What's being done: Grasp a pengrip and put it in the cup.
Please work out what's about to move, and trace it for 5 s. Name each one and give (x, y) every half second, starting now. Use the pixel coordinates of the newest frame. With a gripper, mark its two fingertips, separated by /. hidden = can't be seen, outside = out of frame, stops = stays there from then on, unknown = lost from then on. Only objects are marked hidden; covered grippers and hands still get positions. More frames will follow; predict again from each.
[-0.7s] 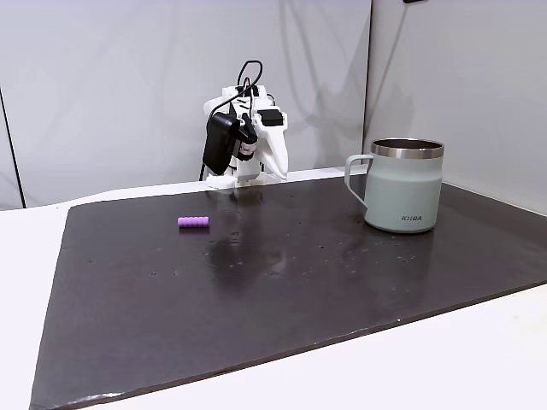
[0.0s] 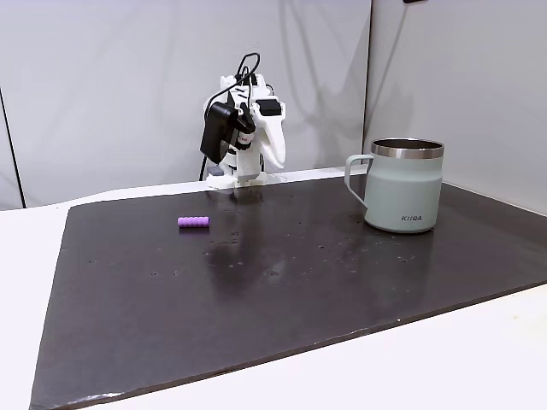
purple pen grip: (193, 222) (193, 222) (193, 222) (193, 222) (193, 222) (193, 222) (193, 222) (192, 223) (203, 195) (257, 138) (332, 99)
white robot gripper: (282, 168)/(279, 167) (251, 159)/(248, 159) (221, 149)/(217, 151) (204, 168)/(201, 166) (194, 199)/(193, 192) (191, 217)/(190, 208) (193, 231)/(192, 219) (194, 229)/(193, 222) (205, 199)/(203, 194) (260, 141)/(255, 137) (336, 101)/(328, 97)

